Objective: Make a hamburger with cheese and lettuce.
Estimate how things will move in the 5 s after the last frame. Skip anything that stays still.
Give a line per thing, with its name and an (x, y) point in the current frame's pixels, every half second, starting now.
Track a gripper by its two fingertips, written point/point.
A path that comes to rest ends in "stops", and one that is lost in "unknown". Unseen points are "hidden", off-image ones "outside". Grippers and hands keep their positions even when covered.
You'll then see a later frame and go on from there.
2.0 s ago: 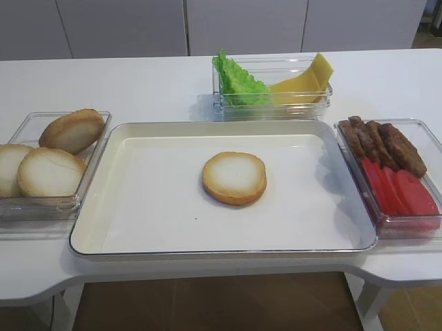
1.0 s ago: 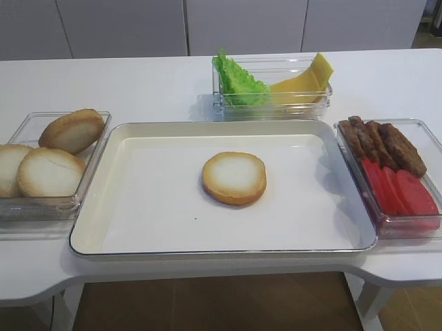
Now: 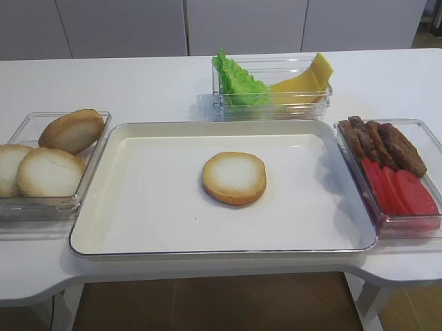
robot's right gripper: outside outside outside outside outside outside (233, 30)/(255, 36) (209, 43)/(230, 47) (207, 42)/(228, 44) (211, 46)/(232, 49) (216, 57)/(233, 58)

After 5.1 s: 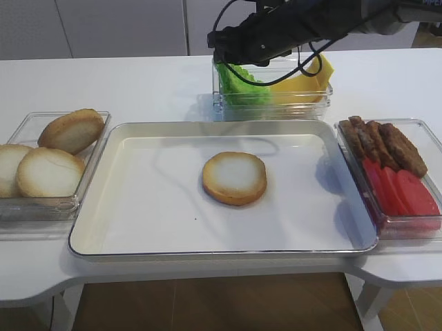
green lettuce leaf: (235, 80) (235, 80) (234, 78) (234, 78) (233, 71) (231, 54) (229, 37) (251, 29) (282, 32) (301, 76) (287, 125)
robot's right gripper: (216, 57)/(233, 59) (219, 56)/(231, 57) (219, 52)/(228, 53) (220, 52)/(227, 53) (223, 52)/(224, 52) (223, 39)/(224, 39) (224, 4)/(225, 4) outside outside (294, 35)/(296, 35) (266, 88)/(268, 88)

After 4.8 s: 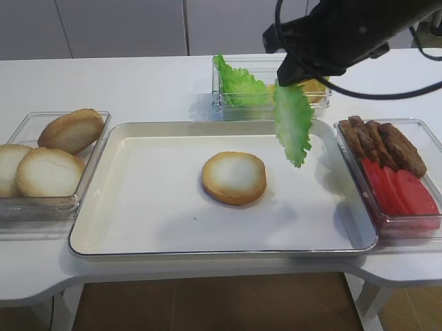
green lettuce leaf: (293, 122) (275, 130) (274, 134) (278, 136) (267, 136) (259, 140) (253, 149) (243, 156) (239, 164) (230, 174) (228, 177)
robot's right gripper: (280, 78)/(282, 78) (256, 101)/(258, 100) (272, 79)/(273, 79) (265, 99)/(267, 99) (256, 98)/(258, 98) (250, 98)/(252, 98) (237, 109)/(238, 109) (227, 122)/(228, 122) (216, 137)/(218, 138) (209, 136)/(223, 140) (210, 139)/(228, 143)

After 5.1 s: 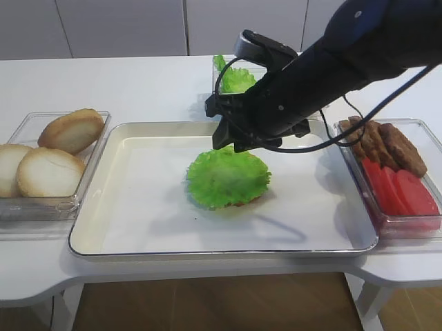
robot's right gripper: (213, 142)/(232, 145) (264, 141)/(285, 139) (351, 106)/(373, 106) (421, 118)/outside outside outside stops

